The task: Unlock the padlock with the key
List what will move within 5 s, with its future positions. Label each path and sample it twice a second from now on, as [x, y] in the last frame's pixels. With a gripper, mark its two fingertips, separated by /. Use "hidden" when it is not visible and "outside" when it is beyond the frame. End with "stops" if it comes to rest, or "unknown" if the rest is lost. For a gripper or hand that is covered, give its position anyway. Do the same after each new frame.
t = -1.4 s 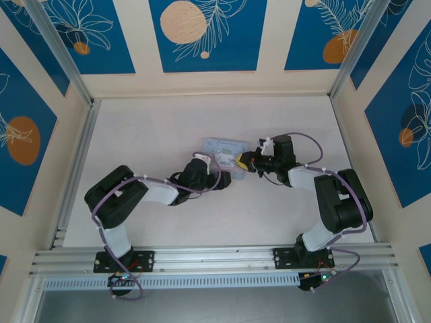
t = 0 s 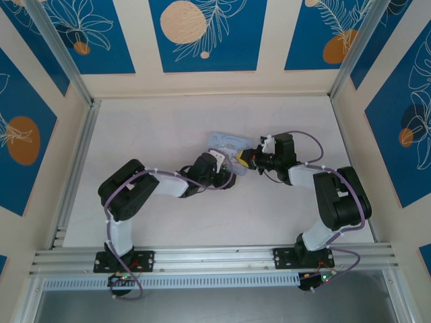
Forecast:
small key on ring: [236, 159] [237, 159] [238, 159] [239, 159] [240, 159] [241, 159] [242, 159] [242, 158] [243, 158] [243, 157] [246, 156]
robot's left gripper: [221, 172]/[234, 177] [231, 172]/[242, 174] [231, 173]/[243, 174] [235, 172]/[244, 171] [237, 172]/[246, 170] [240, 173]/[248, 171] [241, 171]/[247, 167] [241, 175]/[247, 172] [240, 174]/[245, 171] [240, 172]/[242, 171] [237, 171]/[238, 171]
robot's right gripper: [238, 156]/[238, 157] [238, 156]/[238, 157] [240, 158]/[240, 158] [242, 157]/[242, 157] [242, 156]/[242, 156] [244, 156]/[244, 156] [244, 156]/[244, 156] [245, 156]/[245, 156] [245, 156]/[245, 156] [246, 156]/[246, 156] [249, 152]/[249, 152]

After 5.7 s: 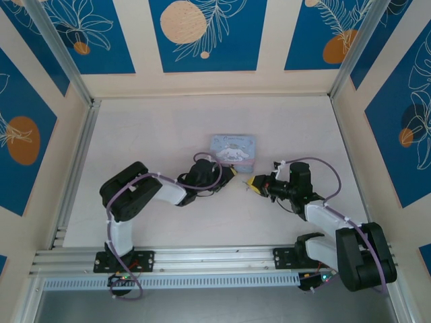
small key on ring: [246, 184] [246, 183] [246, 181] [244, 179] [241, 176] [240, 171] stops
robot's right gripper: [249, 181]/[249, 182] [250, 181]/[250, 181] [248, 179]/[248, 179] [243, 179]/[243, 180] [243, 173]/[243, 173] [243, 171]/[243, 171] [242, 169]/[242, 170] stops

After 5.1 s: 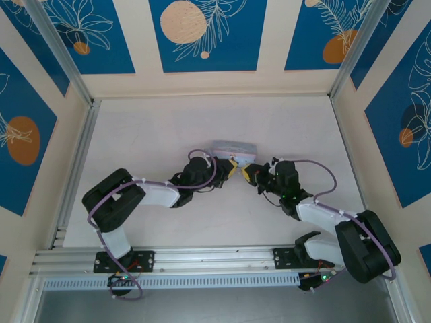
small key on ring: [240, 168] [243, 168] [244, 168] [243, 169] [244, 172] [245, 174] [246, 177] [245, 178] [243, 173] stops
robot's right gripper: [243, 168]/[243, 168] [248, 167]/[248, 167] [247, 167]/[247, 168] [245, 169]/[245, 169] [248, 169]/[248, 169] [249, 173]/[249, 173] [250, 179]/[250, 179] [249, 177]/[249, 177] [245, 172]/[245, 173] stops

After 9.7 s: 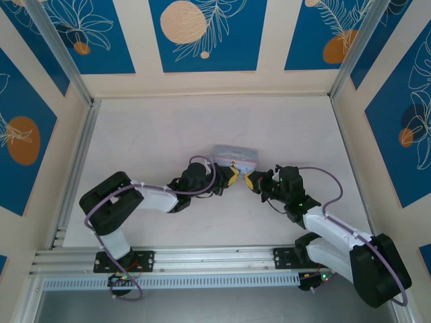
light blue tin box: [235, 160] [236, 160] [234, 162] [230, 168] [228, 171] [230, 174] stops
small padlock: [236, 169] [237, 169] [236, 169] [232, 167] [230, 167] [233, 173] [235, 177] [236, 178] stops
small key on ring: [243, 176] [243, 177] [243, 178] [240, 178] [241, 178] [242, 183] [244, 188] [245, 188] [243, 187] stops
robot's left gripper: [237, 174]/[237, 174] [239, 175]/[239, 175] [237, 174]/[237, 174] [233, 173]/[233, 173] [231, 172]/[231, 172] [234, 179]/[234, 179] [235, 182]/[235, 182] [236, 184]/[236, 184] stops
robot's right gripper: [246, 176]/[246, 176] [246, 176]/[246, 176] [248, 177]/[248, 177] [245, 178]/[245, 178] [244, 178]/[244, 178] [246, 179]/[246, 179] [249, 189]/[249, 189] [248, 188]/[248, 188] [247, 186]/[247, 186] stops

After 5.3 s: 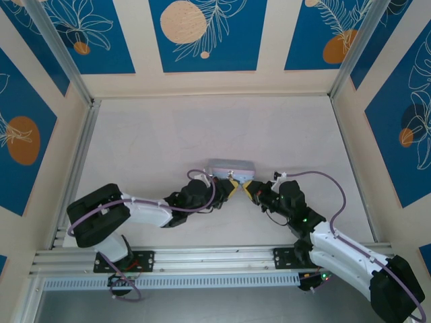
small padlock: [236, 180] [236, 180] [236, 180] [236, 180] [236, 180] [236, 179] [236, 178] [236, 178] [234, 178] [231, 175] [229, 172]
small key on ring: [241, 185] [242, 185] [243, 185] [243, 185] [242, 184] [242, 183] [241, 182] [241, 182] [239, 181] [239, 178] [240, 176]
robot's right gripper: [244, 185]/[244, 185] [245, 185]/[245, 185] [245, 184]/[245, 184] [245, 184]/[245, 184] [244, 183]/[244, 183] [244, 181]/[244, 181] [244, 183]/[244, 183] [244, 181]/[244, 181] [242, 181]/[242, 181] [240, 179]/[240, 179] [240, 177]/[240, 178]

